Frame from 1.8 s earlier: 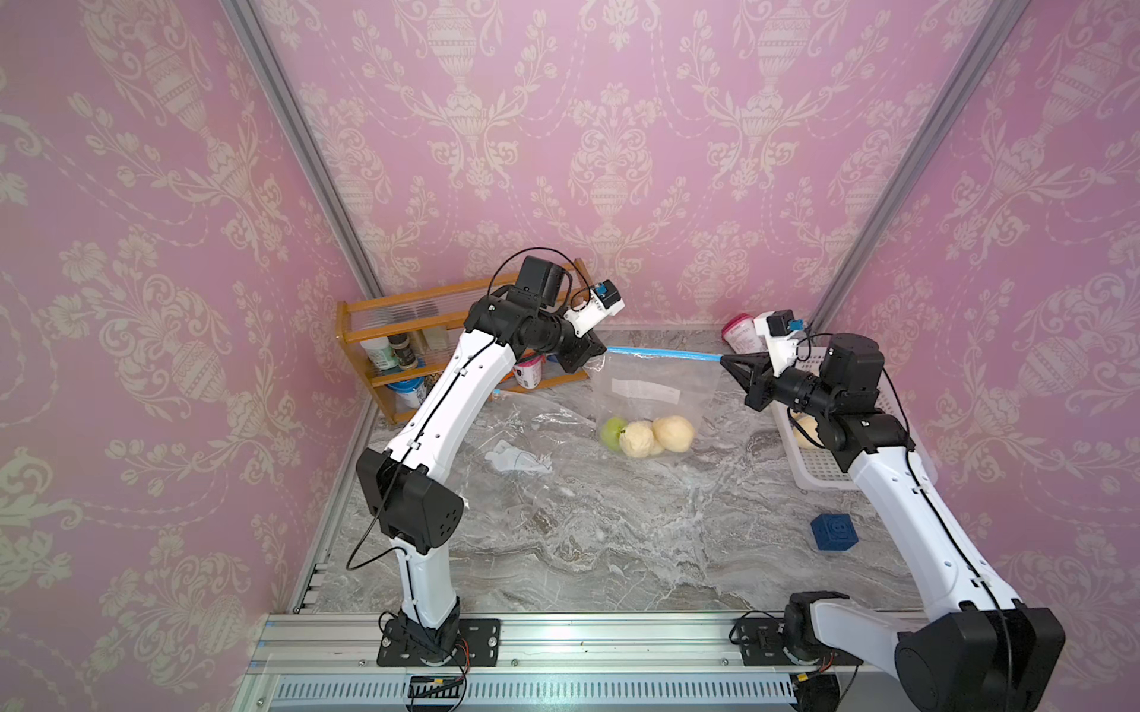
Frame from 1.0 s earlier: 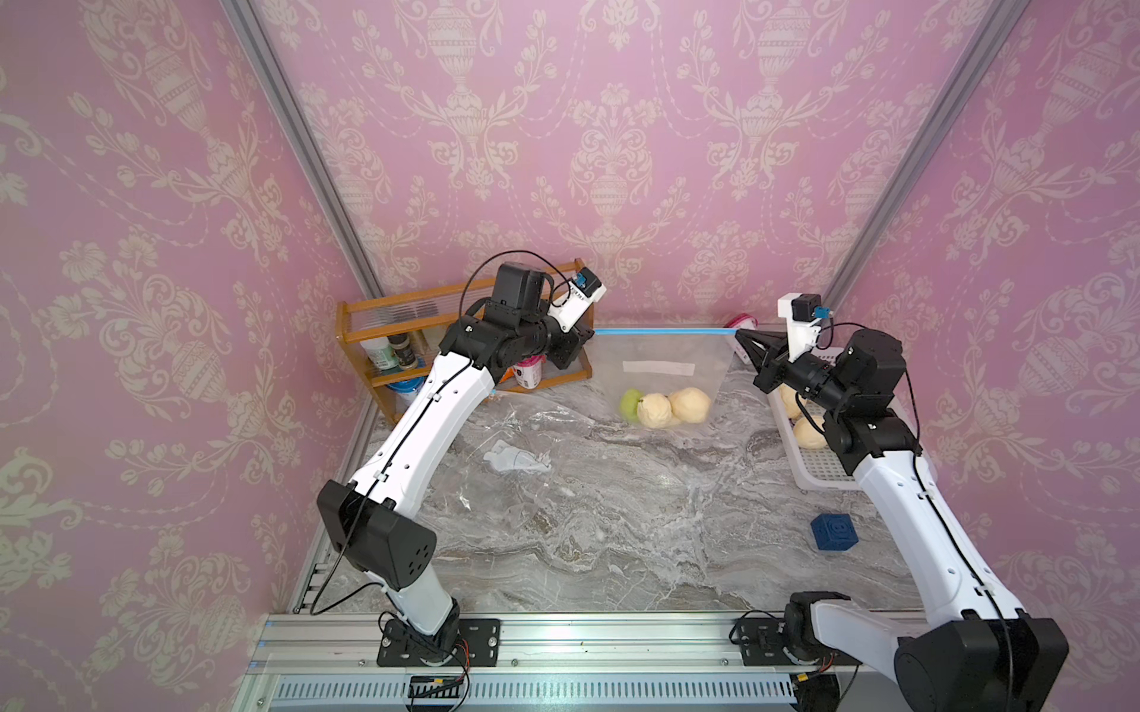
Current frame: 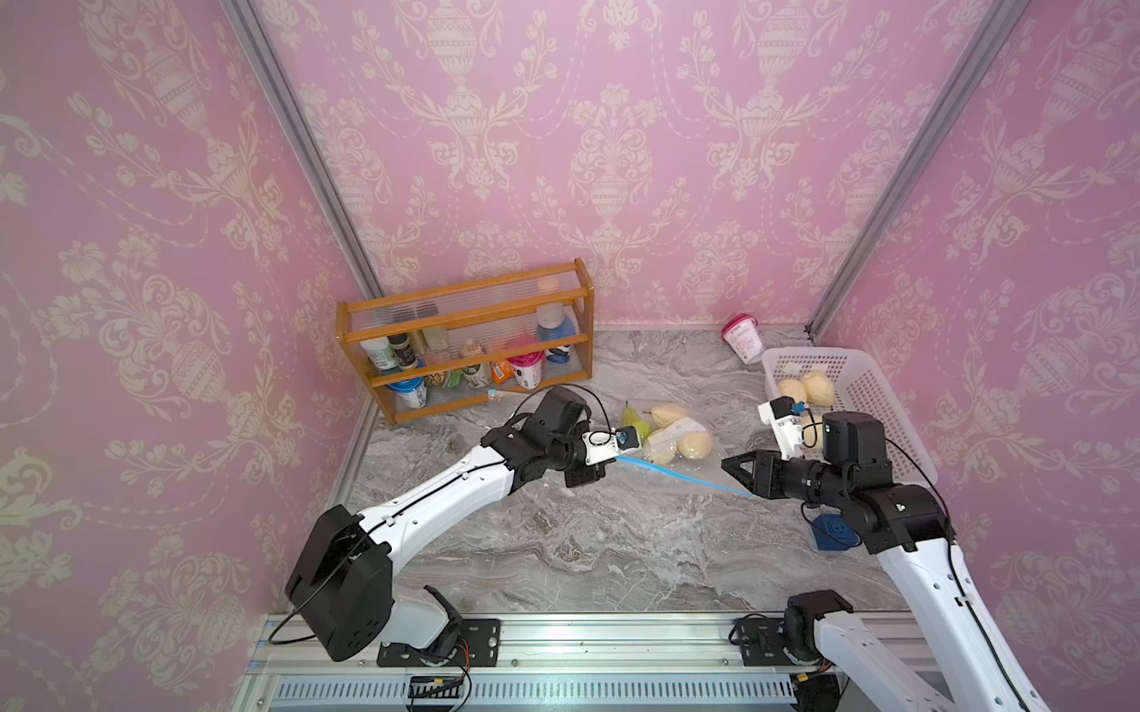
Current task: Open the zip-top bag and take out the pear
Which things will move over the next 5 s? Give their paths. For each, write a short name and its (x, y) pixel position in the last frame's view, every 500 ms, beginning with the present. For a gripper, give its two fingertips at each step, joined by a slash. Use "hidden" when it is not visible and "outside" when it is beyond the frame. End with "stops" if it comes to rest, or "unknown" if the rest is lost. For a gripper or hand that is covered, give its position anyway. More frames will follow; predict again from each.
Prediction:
clear zip-top bag with blue seal: (672, 452) (667, 432) (656, 435) (647, 440) stops
pale yellow pear: (659, 447) (651, 423) stops
green pear: (638, 425) (649, 397) stops
robot's left gripper: (612, 456)/(612, 459) (591, 384)/(592, 387) (591, 366)/(601, 387) (578, 377)/(601, 400) (539, 369)/(569, 378) (549, 440)/(566, 435) (564, 452)/(578, 445) (575, 450)/(586, 443) (579, 450)/(589, 444) stops
robot's right gripper: (723, 463)/(731, 463) (676, 464)/(682, 462) (645, 443)/(658, 438) (644, 425)/(660, 425) (642, 422)/(658, 420) (631, 420)/(643, 418) (625, 429)/(637, 426) stops

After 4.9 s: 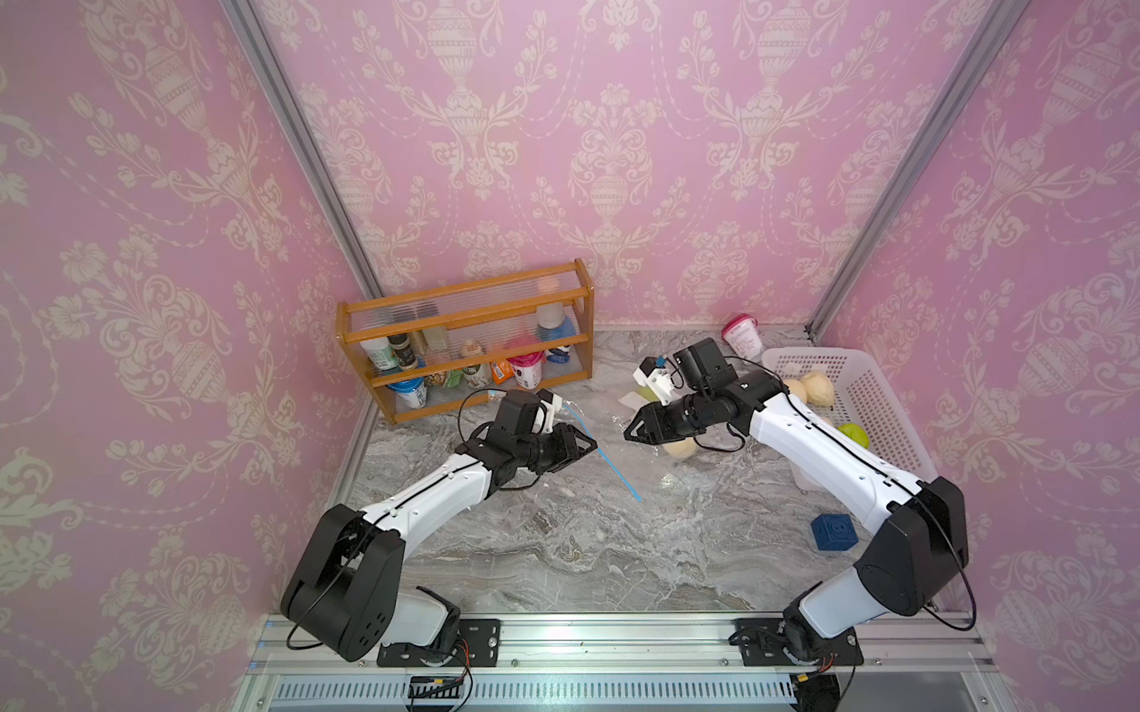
robot's left gripper: (585, 452)/(596, 446) (589, 456)/(601, 450) (578, 457)/(595, 449) (565, 470)/(576, 464) (577, 466)/(585, 461) (570, 475)/(576, 471) (571, 474)/(577, 471) (571, 473)/(577, 469) stops
robot's right gripper: (626, 436)/(638, 434) (627, 436)/(639, 434) (628, 441)/(641, 439) (604, 451)/(615, 445) (589, 450)/(602, 442) (586, 450)/(599, 442) (587, 452)/(599, 443) (590, 449)/(600, 441) (593, 446)/(599, 442) (592, 450)/(593, 449) (594, 454)/(594, 453)

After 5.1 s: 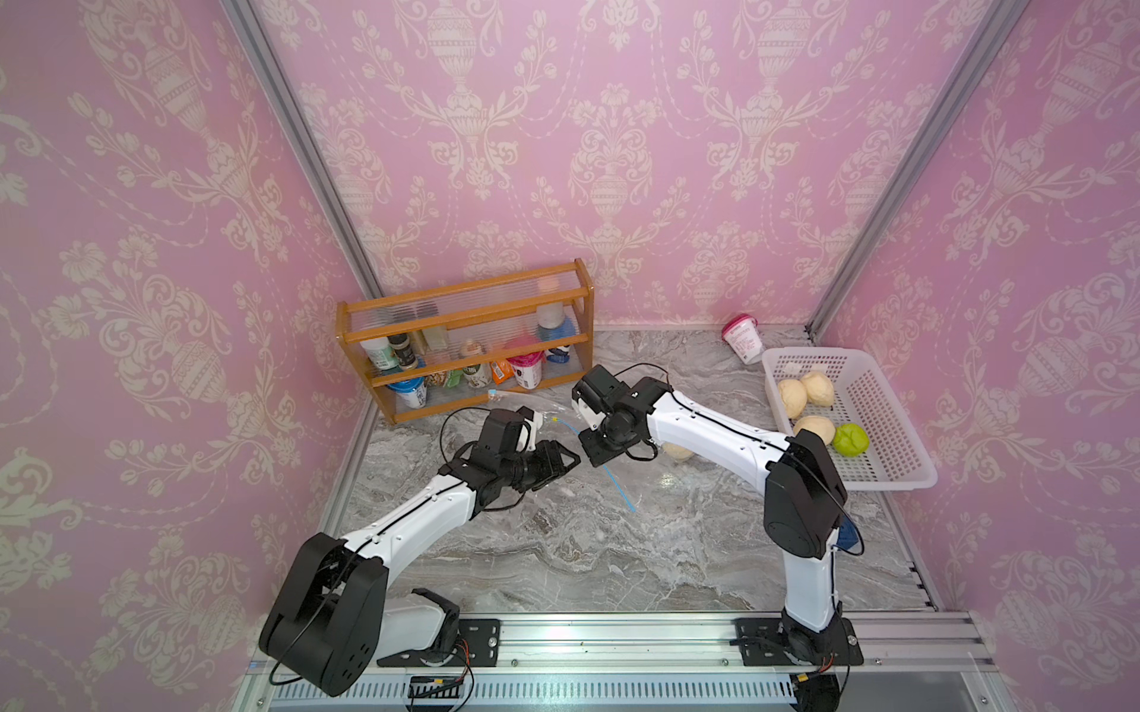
clear zip-top bag with blue seal: (643, 443) (641, 441) (638, 443) (637, 443) (636, 443) (633, 443) (616, 429) (597, 411) (582, 400) (588, 416) (594, 432)
pale yellow pear: (679, 440) (679, 440) (676, 440) (674, 440) (672, 440) (670, 440) (637, 441) (597, 443) (565, 447) (565, 459) (565, 470)
pale yellow pear: hidden hidden hidden hidden hidden hidden hidden hidden (550, 416) (548, 429) (545, 443)
robot's left gripper: (564, 469)/(579, 460) (576, 470)/(587, 461) (570, 455)/(579, 447) (570, 452)/(579, 444) (575, 450)/(582, 444) (578, 452)/(581, 449) (579, 446)/(579, 446) (563, 404)/(564, 404) (545, 325)/(545, 325) (589, 408)/(589, 408) (631, 405)/(631, 405)
robot's right gripper: (595, 452)/(596, 452) (592, 443)/(593, 443) (588, 445)/(588, 445) (585, 447)/(585, 447) (584, 446)/(584, 446) (582, 440)/(582, 440) (603, 425)/(604, 426) (660, 384)/(660, 384) (630, 372)/(631, 372) (655, 449)/(655, 449) (675, 436)/(689, 437)

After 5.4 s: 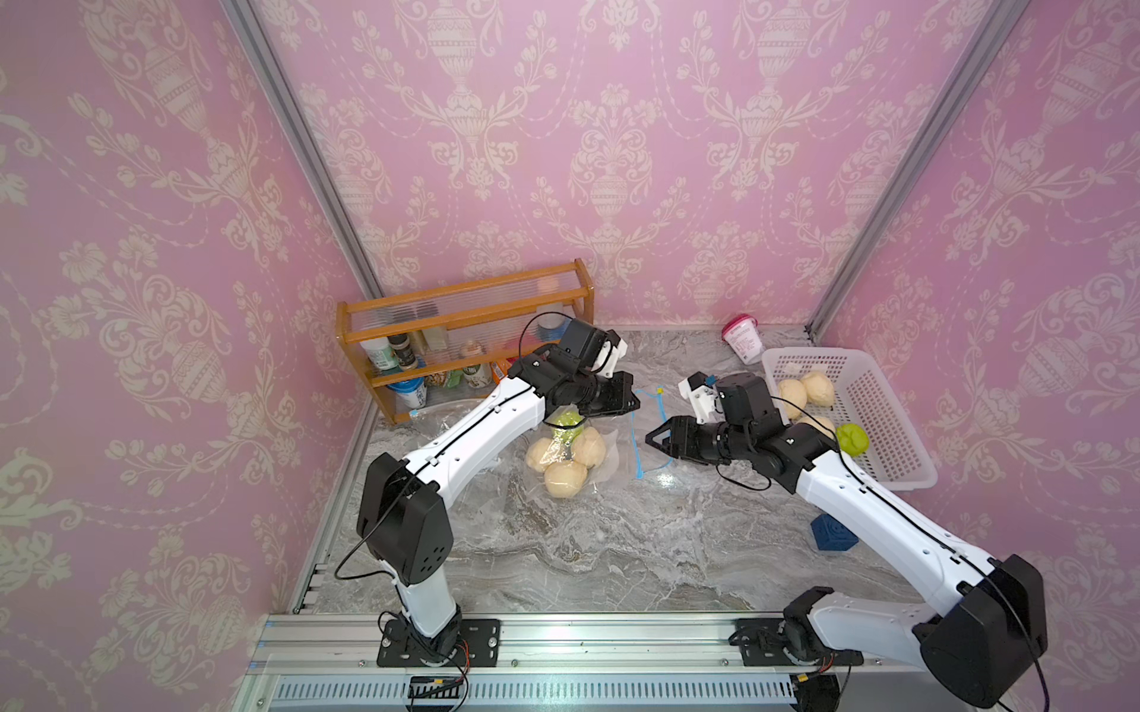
pale yellow pear: (588, 447) (592, 448) (597, 449) (597, 449) (599, 449) (604, 449) stops
pale yellow pear: (543, 454) (544, 455) (545, 456) (546, 456) (554, 449) (564, 438) (561, 437) (559, 436) stops
robot's left gripper: (638, 405)/(638, 405) (630, 399)/(649, 396) (554, 415)/(576, 409) (539, 439)/(568, 433) (536, 460)/(567, 457) (562, 453)/(562, 453) (563, 408)/(563, 408) (547, 420)/(547, 420) (540, 432)/(541, 432) (538, 435)/(538, 435) (536, 442)/(537, 442)
robot's right gripper: (647, 438)/(662, 443) (627, 428)/(640, 433) (644, 442)/(644, 442) (651, 447)/(652, 447) (650, 448)/(650, 448) (654, 448)/(654, 448) (655, 454)/(655, 454) (649, 451)/(656, 454) (669, 450)/(674, 454) (649, 452)/(655, 459) (639, 435)/(646, 447)

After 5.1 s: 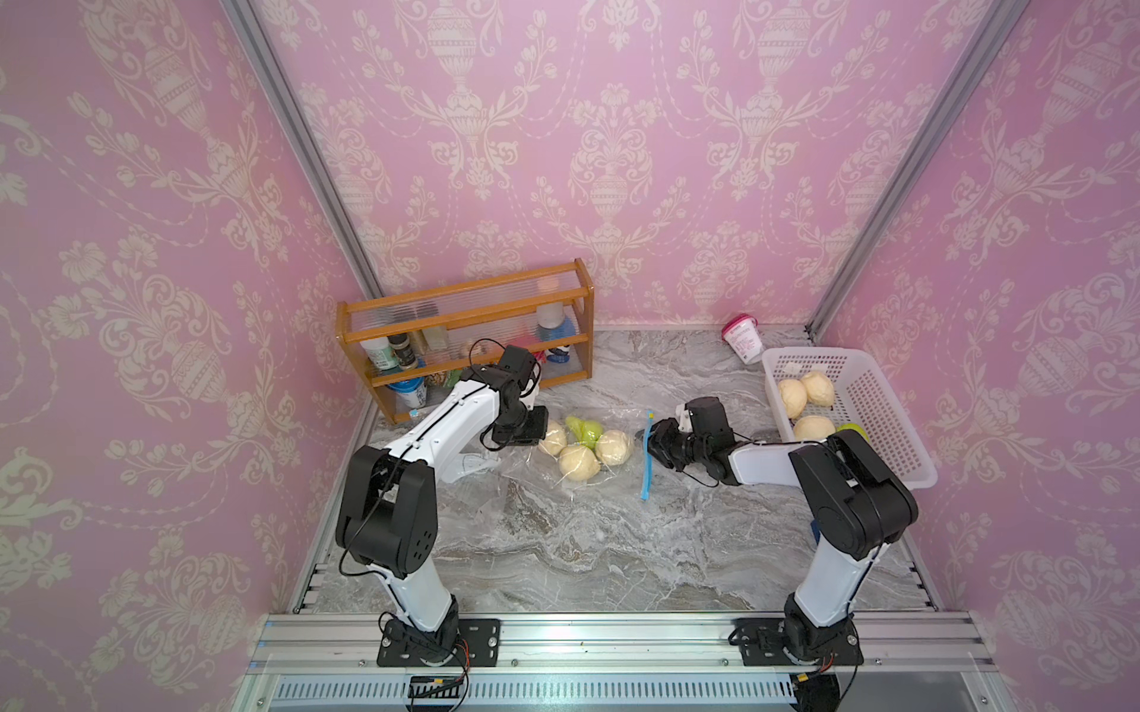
pale yellow pear: (613, 449) (633, 447) (654, 445) (712, 429) (802, 421) (824, 441) (818, 452) stops
pale yellow pear: (577, 463) (578, 462) (578, 461) (577, 461) (577, 461) (577, 461) (577, 461) (577, 461) (577, 461) (599, 462) (601, 464)
pale yellow pear: (550, 436) (550, 436) (550, 436) (550, 436) (550, 436) (550, 436) (550, 436) (552, 436) (554, 436) (575, 437) (573, 443)
robot's left gripper: (536, 443)/(537, 443) (537, 446)/(537, 446) (535, 446)/(535, 446) (534, 443)/(534, 443) (536, 444)/(537, 444) (536, 447)/(536, 447) (538, 448)/(538, 448) (538, 448)/(539, 448) (541, 442)/(541, 442) (585, 416)/(585, 416) (570, 423)/(570, 423)
robot's right gripper: (637, 434)/(645, 446) (631, 431)/(635, 437) (644, 431)/(644, 431) (730, 405)/(731, 405) (867, 398)/(868, 399) (823, 382)/(845, 398) (697, 451)/(700, 454) (658, 458)/(660, 460) (636, 446)/(645, 457) (634, 437)/(642, 447) (642, 444)/(654, 452)

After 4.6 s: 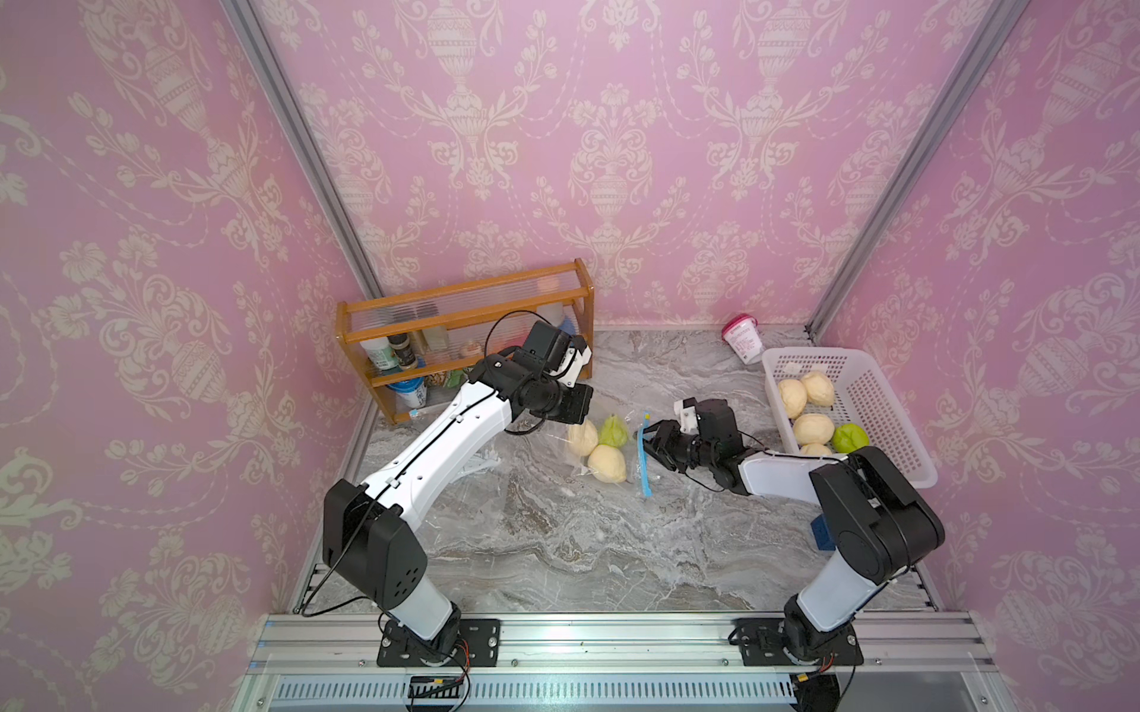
pale yellow pear: (606, 463) (599, 464) (596, 463) (597, 463) (597, 463) (598, 462) (603, 460) (609, 457) (627, 450) (716, 415) (843, 365)
pale yellow pear: (581, 438) (569, 443) (558, 443) (556, 443) (556, 443) hidden hidden hidden hidden hidden hidden
green pear: (613, 433) (601, 434) (592, 431) stops
robot's left gripper: (586, 411)/(586, 411) (564, 430)/(564, 430) (543, 438)/(544, 438) (524, 434)/(548, 436) (571, 465)/(579, 465) (579, 469)/(583, 468) (585, 478)/(588, 478) (585, 478)/(588, 478) (584, 479)/(586, 479) (581, 480)/(583, 480) (584, 467)/(588, 467)
robot's right gripper: (634, 435)/(643, 446) (641, 450)/(653, 456) (654, 458)/(657, 460) (624, 458)/(632, 462) (614, 462)/(627, 467) (614, 473)/(626, 474) (612, 480)/(624, 478) (617, 482)/(624, 481) (626, 477)/(627, 476) (695, 455)/(696, 455) (829, 391)/(831, 392)

